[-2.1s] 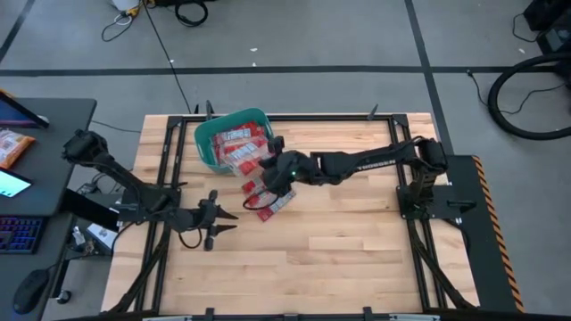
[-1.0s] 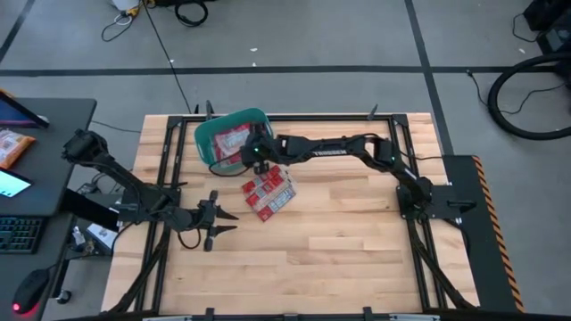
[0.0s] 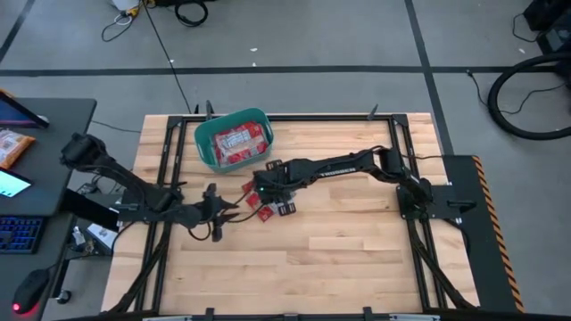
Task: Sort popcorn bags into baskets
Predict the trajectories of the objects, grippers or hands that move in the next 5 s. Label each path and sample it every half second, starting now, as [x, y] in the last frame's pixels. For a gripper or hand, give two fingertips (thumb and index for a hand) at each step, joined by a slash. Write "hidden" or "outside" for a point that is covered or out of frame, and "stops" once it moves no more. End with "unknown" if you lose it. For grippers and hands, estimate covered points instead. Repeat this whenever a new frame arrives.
red popcorn bag: [271, 197] [271, 197] [271, 196] [270, 192] [269, 192] [269, 191] [269, 191] [268, 189] [268, 188] [267, 184] [260, 168]
robot's left gripper: [239, 208]/[240, 214] [245, 197]/[247, 204] [251, 192]/[254, 198] [256, 197]/[258, 203] [257, 209]/[258, 216] [252, 200]/[255, 212] [250, 191]/[254, 200] [248, 191]/[251, 198] [248, 192]/[251, 198] [250, 197]/[252, 204] [239, 201]/[241, 209]
robot's right gripper: [275, 195]/[273, 188] [282, 201]/[280, 194] [279, 208]/[277, 202] [277, 205]/[277, 203] [276, 202]/[276, 202] [274, 205]/[273, 203] [275, 212]/[272, 204] [275, 208]/[272, 201] [273, 194]/[271, 191] [273, 193]/[273, 192] [268, 176]/[268, 176]

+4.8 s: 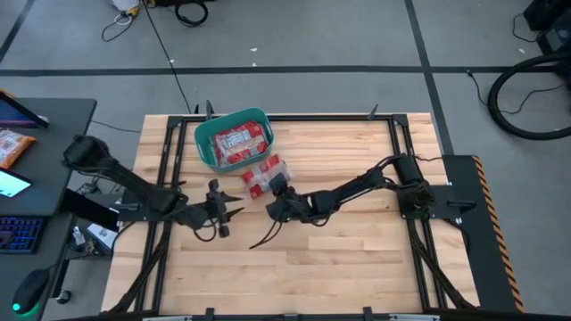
red popcorn bag: [267, 177] [250, 156] [232, 143] [235, 142] stops
red popcorn bag: [264, 178] [264, 178] [264, 177] [264, 177] [264, 177] [267, 182] [267, 210] [268, 210] [268, 210] [267, 208] [267, 205]
robot's left gripper: [244, 199]/[245, 207] [237, 205]/[239, 214] [238, 209]/[239, 218] [237, 212]/[237, 221] [236, 212]/[237, 220] [237, 213]/[237, 221] [240, 208]/[241, 216] [252, 210]/[253, 217] stops
robot's right gripper: [272, 182]/[272, 182] [259, 163]/[259, 162] [239, 143]/[239, 143] [248, 142]/[247, 137] [254, 174]/[253, 167] [272, 190]/[271, 184] [274, 216]/[273, 210] [284, 223]/[282, 216] [279, 228]/[275, 216] [278, 219]/[273, 209] [276, 211]/[274, 207]

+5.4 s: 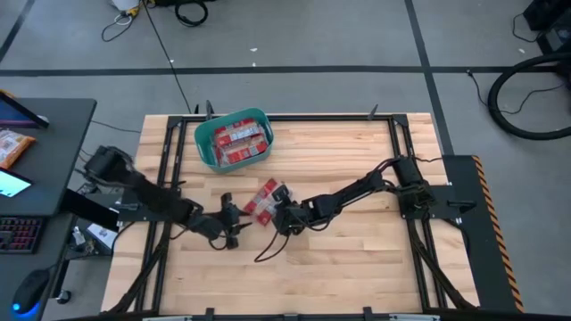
red popcorn bag: [267, 202] [261, 179] [253, 164] [245, 149] [240, 140] stops
robot's left gripper: [252, 215]/[253, 223] [244, 224]/[245, 232] [242, 232]/[242, 241] [243, 227]/[243, 236] [235, 208]/[236, 213] [228, 188]/[228, 188] [228, 179]/[228, 179] [225, 176]/[225, 176] [222, 172]/[222, 172] [225, 186]/[225, 186] [226, 191]/[226, 192]
robot's right gripper: [275, 207]/[275, 206] [270, 184]/[270, 184] [247, 149]/[247, 149] [248, 133]/[247, 128] [269, 135]/[270, 130] [298, 151]/[298, 148] [320, 166]/[320, 164] [335, 174]/[336, 173] [341, 177]/[342, 176] stops

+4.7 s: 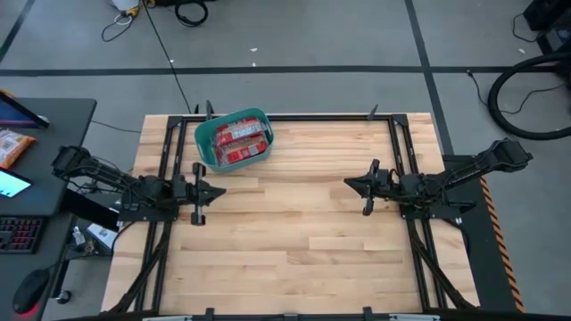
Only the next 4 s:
human hand: outside outside outside [2, 319]/[11, 313] [9, 295]/[29, 268] [8, 294]/[27, 268] [8, 293]/[26, 268] [10, 295]/[29, 270] [11, 295]/[29, 271]

